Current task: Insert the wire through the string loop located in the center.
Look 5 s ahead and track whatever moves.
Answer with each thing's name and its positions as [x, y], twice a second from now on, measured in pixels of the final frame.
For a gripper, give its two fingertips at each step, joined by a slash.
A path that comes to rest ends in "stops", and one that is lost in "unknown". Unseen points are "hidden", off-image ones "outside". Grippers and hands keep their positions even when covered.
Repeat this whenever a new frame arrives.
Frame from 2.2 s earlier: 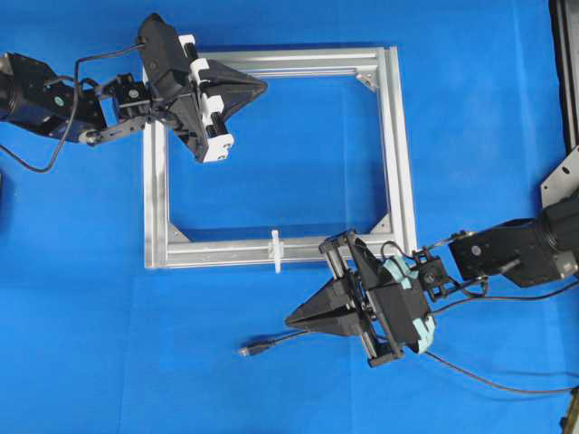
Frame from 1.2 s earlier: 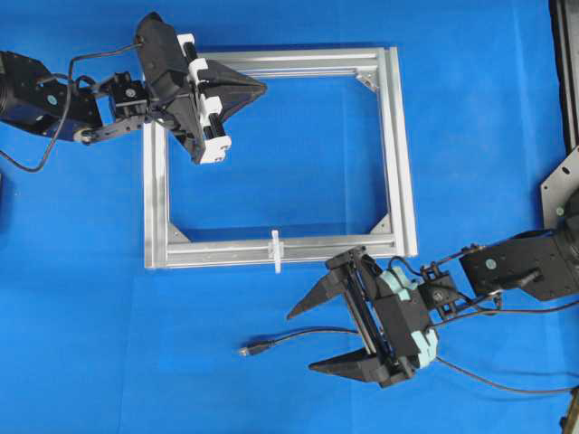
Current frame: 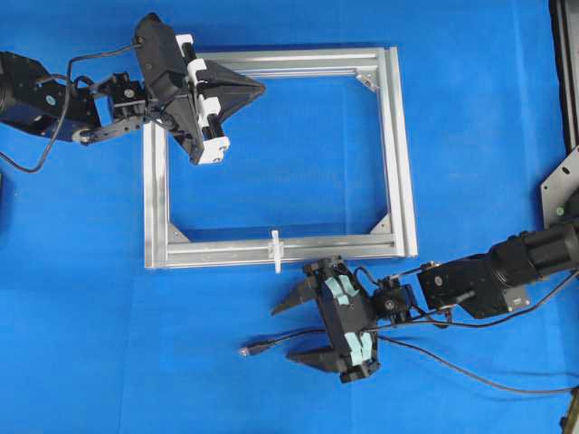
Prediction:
black wire with USB plug: [409, 346] [409, 339] [409, 340] [409, 338] [410, 336] [410, 336] [410, 336] [414, 335] [425, 330] [449, 318] [451, 302]
robot's right gripper: [284, 364]/[273, 319] [286, 340]/[285, 338] [286, 343]/[286, 341] [291, 344]/[291, 343] [292, 345]/[292, 343] [292, 344]/[291, 343] [292, 345]/[292, 343] [292, 345]/[291, 343] [314, 336]/[314, 334] [360, 318]/[359, 317] [345, 280]/[344, 279]

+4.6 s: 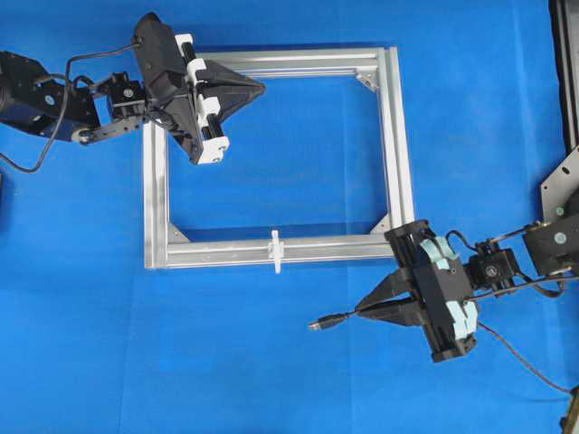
black wire with USB plug: [454, 316] [450, 297] [446, 279] [443, 269] [443, 269] [443, 269] [434, 271] [423, 274] [411, 277] stops
robot's left gripper: [259, 92]/[261, 96] [260, 93]/[261, 97] [260, 92]/[261, 96] [260, 92]/[261, 96] [260, 92]/[261, 96] [260, 92]/[262, 96] [260, 92]/[261, 96] [260, 92]/[261, 96] [261, 96]/[262, 100] [262, 101]/[263, 105] [262, 170]/[263, 174]
robot's right gripper: [360, 318]/[359, 316] [340, 266]/[340, 265] [334, 246]/[334, 245] [334, 246]/[334, 245] [334, 246]/[334, 244] [334, 246]/[334, 245] [334, 246]/[334, 245] [310, 249]/[310, 248] [278, 254]/[278, 252] stops

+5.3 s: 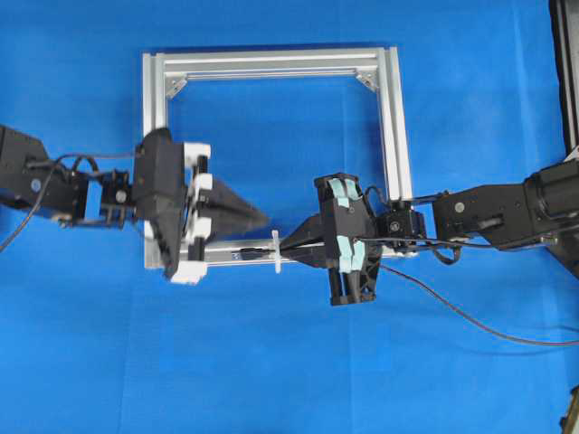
robot's left gripper: [259, 222]/[259, 226] [251, 269]/[250, 273] [257, 254]/[251, 292] [257, 243]/[248, 305] [254, 239]/[249, 298] [254, 236]/[249, 295] [254, 237]/[249, 295] [254, 237]/[249, 295] [254, 237]/[249, 295] [255, 258]/[254, 268] [254, 258]/[254, 267]

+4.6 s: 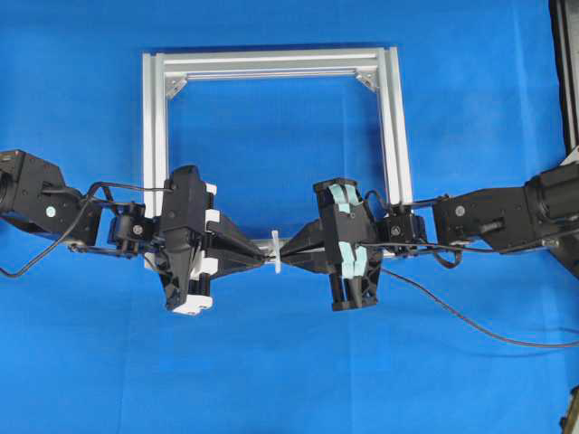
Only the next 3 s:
black wire with USB plug: [409, 281] [409, 284] [407, 286] [404, 287] [381, 289] [357, 291] [334, 293]
robot's left gripper: [254, 258]/[254, 267] [254, 258]/[254, 267] [254, 259]/[254, 268] [243, 257]/[242, 266] [193, 250]/[192, 259] [131, 241]/[130, 250] [117, 242]/[116, 250]
robot's right gripper: [277, 258]/[277, 257] [278, 260]/[278, 255] [281, 288]/[277, 227] [281, 287]/[277, 225] [283, 287]/[279, 226] stops

